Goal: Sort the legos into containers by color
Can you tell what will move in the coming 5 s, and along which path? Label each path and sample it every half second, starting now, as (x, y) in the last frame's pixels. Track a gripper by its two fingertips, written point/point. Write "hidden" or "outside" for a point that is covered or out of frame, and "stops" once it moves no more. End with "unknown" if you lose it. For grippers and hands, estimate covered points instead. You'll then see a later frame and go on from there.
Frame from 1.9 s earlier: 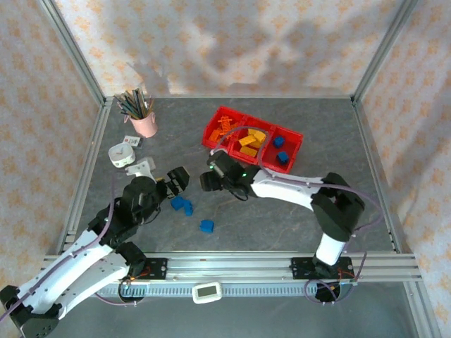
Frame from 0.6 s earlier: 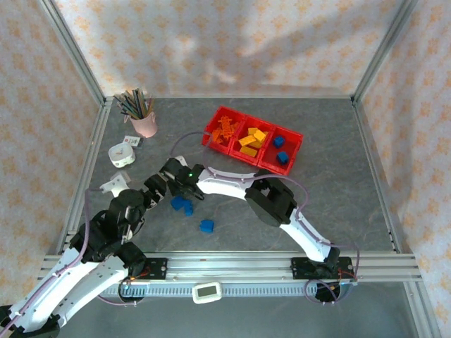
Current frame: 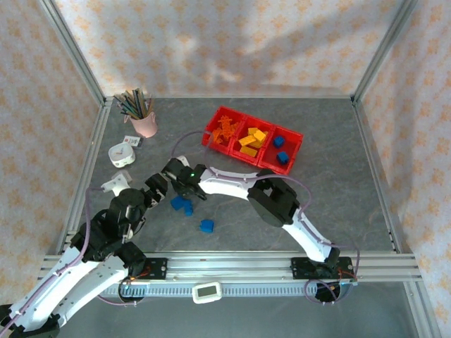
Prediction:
robot's left gripper: (138, 191)/(157, 176) (162, 178)/(183, 168) (193, 168)/(213, 162) (193, 164)/(213, 158) (176, 167)/(196, 159) (151, 179)/(170, 167) (140, 186)/(158, 172) (139, 187)/(157, 173) (147, 184)/(166, 171) (178, 170)/(199, 161) (200, 163)/(221, 157)
robot's right gripper: (181, 187)/(188, 184) (216, 166)/(223, 165) (275, 148)/(281, 150) (275, 142)/(288, 145) (242, 158)/(258, 157) (201, 196)/(218, 190) (181, 211)/(195, 204) (185, 211)/(192, 208) (196, 203)/(200, 201) (249, 157)/(254, 158) (281, 144)/(287, 146)

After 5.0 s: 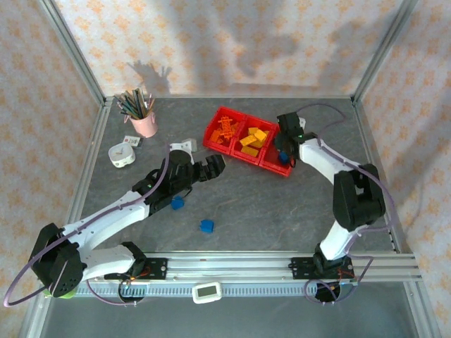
blue lego brick: (177, 203) (177, 203) hidden hidden hidden hidden hidden hidden (275, 148) (273, 151) (272, 154)
robot's left gripper: (200, 163)/(221, 157) (196, 160)/(217, 154) (167, 167)/(187, 158) (138, 184)/(157, 169) (133, 187)/(152, 172) (133, 187)/(152, 171) (147, 179)/(168, 166) (179, 167)/(201, 160) (190, 159)/(212, 154) (186, 158)/(207, 152) (166, 169)/(187, 161)
robot's right gripper: (281, 144)/(288, 146) (266, 142)/(280, 145) (215, 172)/(232, 168) (176, 207)/(193, 196) (167, 209)/(182, 198) (170, 205)/(178, 199) (195, 189)/(204, 186) (259, 147)/(269, 149) (275, 141)/(287, 144) (262, 139)/(281, 142) (221, 177)/(242, 174)

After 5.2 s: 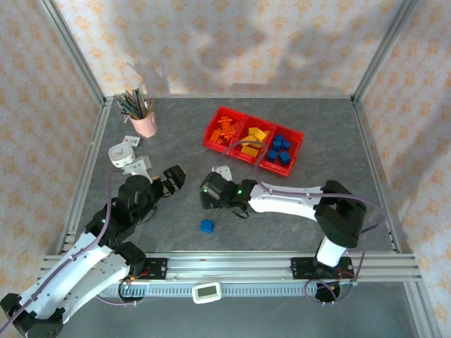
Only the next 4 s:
blue lego brick: (206, 226) (206, 226) hidden hidden hidden hidden (288, 149) stops
robot's left gripper: (157, 177)/(177, 167) (147, 184)/(166, 172) (146, 185)/(166, 173) (149, 184)/(169, 173) (170, 173)/(192, 165) (178, 165)/(199, 158) (134, 151)/(157, 138) (128, 159)/(153, 152) (125, 160)/(149, 153)
robot's right gripper: (207, 200)/(230, 194) (197, 226)/(218, 219) (203, 225)/(216, 221) (210, 217)/(219, 215) (264, 154)/(273, 156) (277, 137)/(294, 142) (329, 141)/(351, 156) (313, 154)/(335, 163) (303, 157)/(326, 162)

